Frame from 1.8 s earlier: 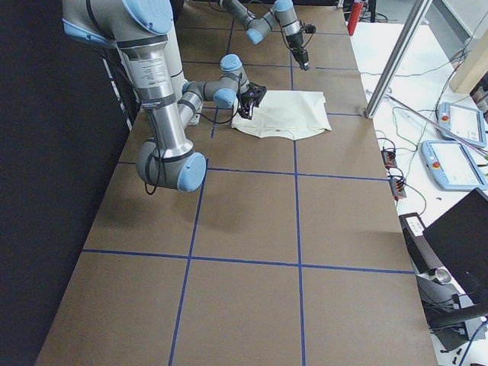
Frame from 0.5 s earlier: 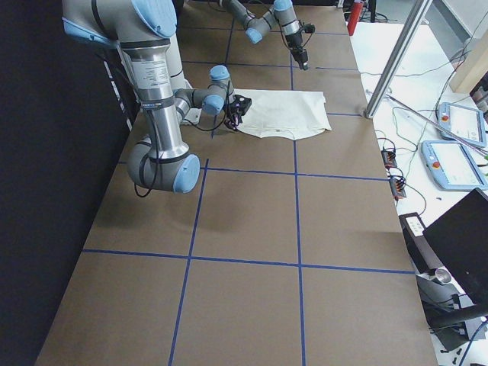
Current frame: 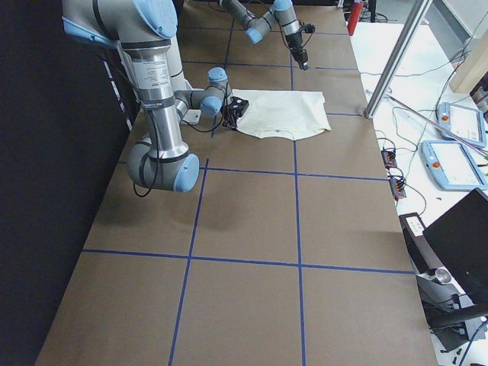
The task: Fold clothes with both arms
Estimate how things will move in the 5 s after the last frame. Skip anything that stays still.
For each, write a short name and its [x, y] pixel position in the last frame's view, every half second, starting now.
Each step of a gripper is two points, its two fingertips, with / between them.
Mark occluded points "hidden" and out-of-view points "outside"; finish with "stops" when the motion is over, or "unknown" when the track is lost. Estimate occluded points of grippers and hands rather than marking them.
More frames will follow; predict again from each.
white shirt: [283, 114] [283, 113] [282, 113] [282, 113] [282, 113] [282, 113] [282, 113] [282, 113] [279, 113] [275, 112] [272, 112]
robot's left gripper: [303, 70]/[306, 71] [302, 69]/[306, 70] [274, 73]/[278, 74] [250, 82]/[253, 84] [240, 88]/[243, 90] [238, 89]/[242, 91] [237, 89]/[240, 91] [236, 91]/[236, 91] [234, 86]/[234, 86] [231, 82]/[231, 82] [231, 71]/[231, 71]
robot's right gripper: [236, 128]/[235, 130] [235, 125]/[235, 126] [235, 119]/[234, 120] [234, 118]/[234, 119] [234, 118]/[234, 118] [235, 117]/[234, 118] [235, 117]/[234, 118] [235, 117]/[234, 118] [232, 120]/[231, 121] [227, 113]/[226, 114] [232, 103]/[231, 104]

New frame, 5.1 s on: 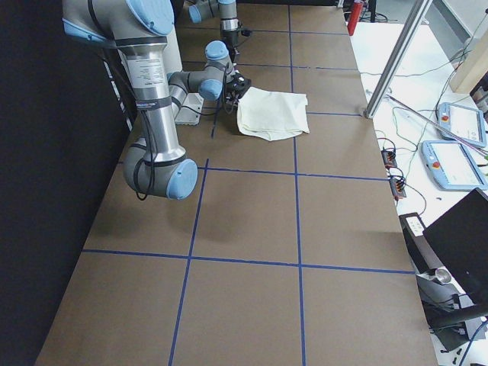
white shirt: [271, 112] [276, 114] [281, 115] [286, 117] [288, 118] stops
robot's left gripper: [234, 71]/[234, 71] [265, 71]/[265, 71] [284, 78]/[285, 78] [294, 82]/[294, 82] [299, 75]/[301, 76] [286, 87]/[286, 87] [277, 93]/[277, 93] [269, 96]/[269, 96] [254, 100]/[254, 100] [255, 96]/[255, 96] [271, 94]/[273, 95]
robot's right gripper: [236, 103]/[236, 104] [276, 107]/[275, 108] [294, 114]/[293, 114] [299, 120]/[299, 120] [303, 123]/[303, 124] stops

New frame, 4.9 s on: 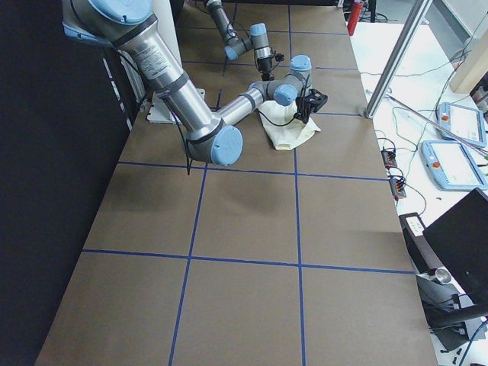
robot's left gripper: [270, 94]/[271, 94] [279, 94]/[281, 95] [284, 95]/[285, 95] [285, 97]/[287, 97] [285, 97]/[287, 98] [288, 97]/[288, 97] [293, 92]/[293, 92] [295, 89]/[295, 89] [295, 88]/[295, 88] [295, 85]/[298, 85] [301, 89]/[301, 89]
robot's right gripper: [306, 122]/[305, 123] [306, 123]/[305, 124] [305, 123]/[305, 124] [306, 123]/[305, 124] [306, 123]/[305, 123] [305, 123]/[305, 123] [308, 122]/[308, 123] [313, 124]/[313, 124] [317, 125]/[315, 127] [326, 115]/[317, 127] [330, 114]/[320, 128]

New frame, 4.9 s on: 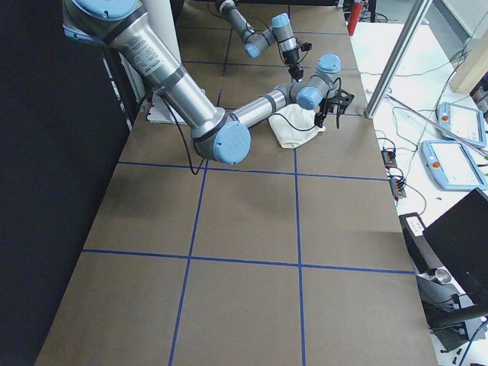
white shirt: [294, 119] [294, 119] [294, 119] [294, 119] [294, 119] [293, 118] [290, 117] [287, 115] [284, 114] [281, 112] [279, 110]
robot's left gripper: [300, 87]/[301, 87] [296, 108]/[296, 108] [299, 119]/[299, 119] [311, 116]/[311, 117] [330, 101]/[330, 101] [308, 97]/[308, 97] [281, 101]/[281, 101] [273, 102]/[273, 102] [265, 99]/[265, 99] [263, 93]/[263, 93] [262, 86]/[262, 86]
robot's right gripper: [330, 113]/[320, 127] [329, 118]/[319, 132] [327, 122]/[318, 136] [324, 124]/[315, 139] [323, 123]/[314, 138] stops

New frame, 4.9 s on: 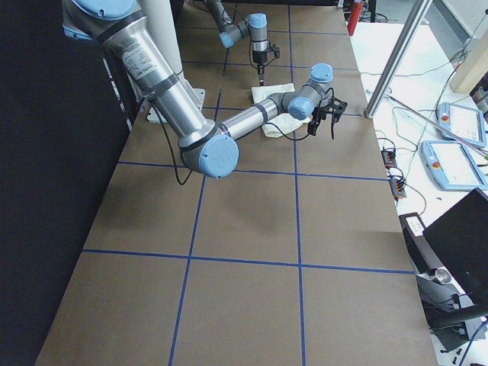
robot's left gripper: [262, 86]/[262, 86] [258, 88]/[258, 88] [256, 90]/[256, 90] [255, 90]/[255, 90] [254, 87]/[254, 87] [263, 74]/[263, 74] [289, 37]/[289, 38] [301, 2]/[300, 3] outside outside outside
robot's right gripper: [323, 120]/[314, 135] [322, 120]/[313, 134] [322, 119]/[313, 133] [322, 118]/[313, 133] [322, 119]/[313, 134] [322, 129]/[314, 144] [326, 152]/[320, 171] [317, 195]/[317, 219] [298, 222]/[300, 248] stops

